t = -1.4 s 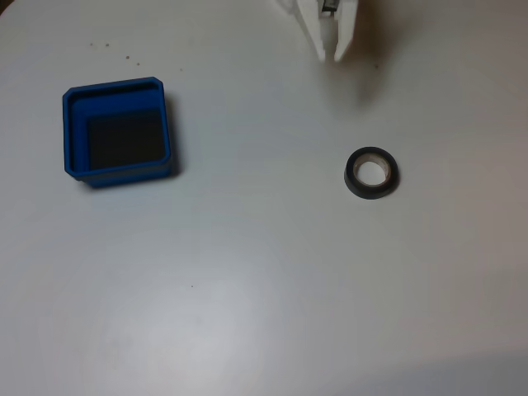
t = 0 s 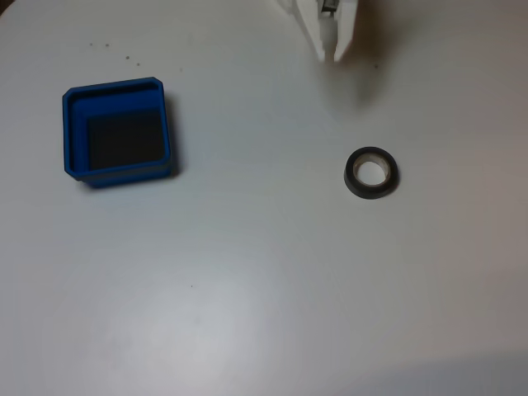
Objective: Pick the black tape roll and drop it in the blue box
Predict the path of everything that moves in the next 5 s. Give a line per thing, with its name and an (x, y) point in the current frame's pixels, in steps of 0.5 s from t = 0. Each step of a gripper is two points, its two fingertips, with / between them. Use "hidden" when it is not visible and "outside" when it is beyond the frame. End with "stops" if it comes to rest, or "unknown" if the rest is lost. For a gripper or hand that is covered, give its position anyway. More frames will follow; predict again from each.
white robot gripper: (322, 60)/(337, 60) (330, 72)/(344, 71) (339, 83)/(352, 82) (346, 105)/(358, 103) (351, 133)/(364, 131) (357, 162)/(369, 159) (359, 174)/(372, 171) (360, 175)/(372, 172) (359, 174)/(374, 171) (357, 173)/(376, 169) (353, 172)/(374, 168)

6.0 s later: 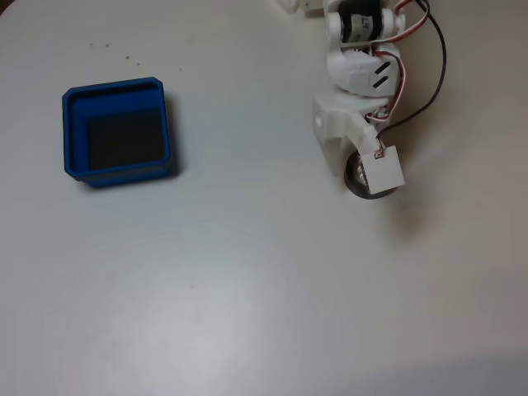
black tape roll: (371, 172) (371, 172) (371, 172) (371, 172) (371, 172) (371, 172) (371, 172) (371, 172) (367, 170) (365, 155) (316, 140)
white robot gripper: (337, 175)/(361, 171) (337, 177)/(362, 172) (337, 178)/(362, 173) (337, 180)/(362, 174) (337, 180)/(362, 174) (337, 179)/(363, 173) (338, 179)/(363, 173) (341, 180)/(362, 173) (339, 180)/(355, 172) (336, 163)/(352, 158) (287, 142)/(305, 138)

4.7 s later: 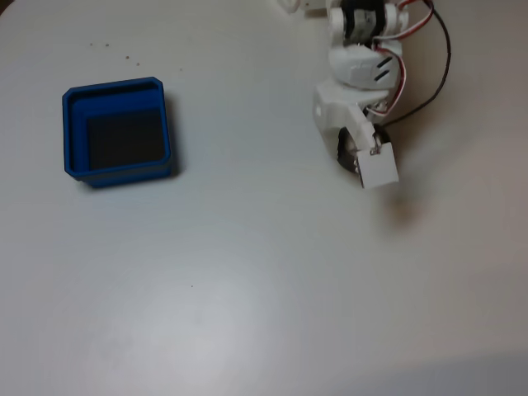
black tape roll: (365, 148) (283, 134) (184, 101) (141, 102) (128, 115) (123, 128) (125, 135) (129, 137) (125, 146) stops
white robot gripper: (335, 157)/(351, 152) (256, 132)/(274, 129) (154, 91)/(173, 95) (112, 87)/(128, 95) (101, 98)/(115, 106) (97, 112)/(111, 121) (100, 118)/(113, 128) (103, 122)/(116, 130) (106, 125)/(120, 137) (103, 125)/(118, 135) (94, 119)/(106, 127)

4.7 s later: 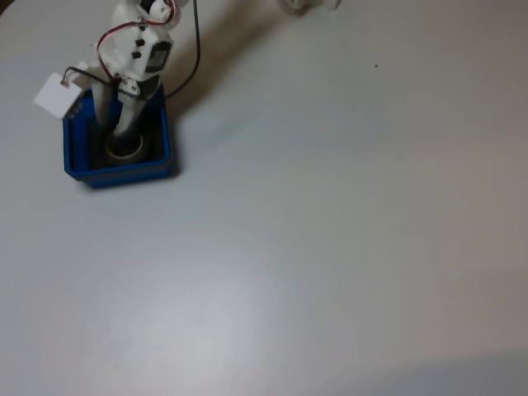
white robot gripper: (101, 125)/(116, 134) (88, 115)/(99, 121) (191, 161)/(207, 163) (247, 163)/(264, 163) (271, 136)/(286, 136) (295, 110)/(309, 109) (305, 88)/(318, 87) (305, 69)/(318, 70) (306, 71)/(317, 71) (307, 78)/(316, 78) (318, 82)/(326, 81)

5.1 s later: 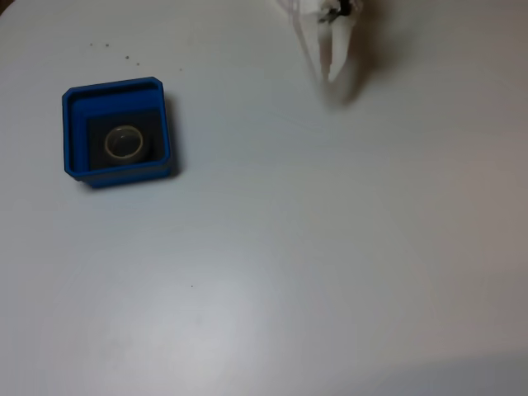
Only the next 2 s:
white robot gripper: (323, 82)/(331, 81) (328, 81)/(339, 79) (332, 76)/(344, 74) (335, 68)/(347, 67) (338, 61)/(350, 60)

